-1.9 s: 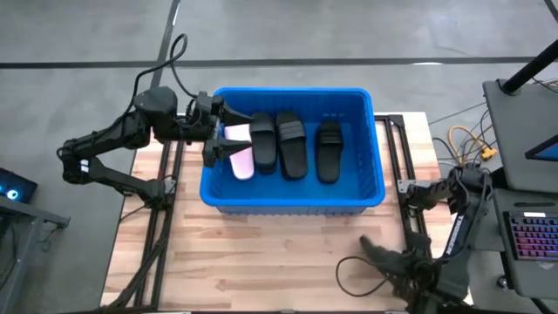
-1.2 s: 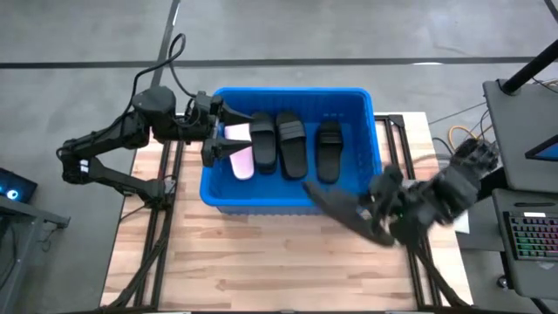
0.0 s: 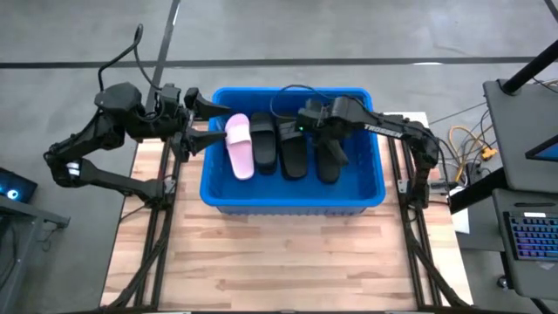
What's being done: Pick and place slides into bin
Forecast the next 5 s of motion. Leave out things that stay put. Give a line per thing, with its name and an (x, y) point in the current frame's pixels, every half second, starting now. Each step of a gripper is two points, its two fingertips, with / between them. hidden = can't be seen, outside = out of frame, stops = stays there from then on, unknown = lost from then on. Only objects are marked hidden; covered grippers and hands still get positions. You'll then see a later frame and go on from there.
black slide sandal: (328, 136) (343, 139) (340, 141) (335, 141) stops
robot's left gripper: (230, 110)/(226, 132) (231, 110)/(227, 133) (233, 111)/(230, 133) (234, 112)/(231, 134) (234, 111)/(232, 133) (233, 105)/(234, 129) (235, 103)/(239, 125) (240, 94)/(251, 115) (251, 93)/(261, 112) (258, 107)/(259, 108) (257, 159)/(257, 159)
robot's right gripper: (334, 119)/(335, 119) (349, 123)/(350, 123) (339, 131)/(339, 131) (322, 134)/(327, 128) (298, 136)/(305, 127) (300, 173)/(301, 166) (330, 188)/(330, 188) (344, 155)/(344, 155) (372, 160)/(372, 160) (375, 166)/(375, 166) (370, 166)/(370, 166)

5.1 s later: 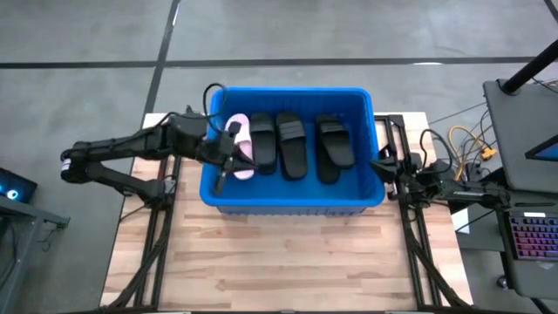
robot's left gripper: (259, 166)/(259, 166) (227, 169)/(227, 169) (220, 171)/(220, 171) (216, 177)/(216, 177) stops

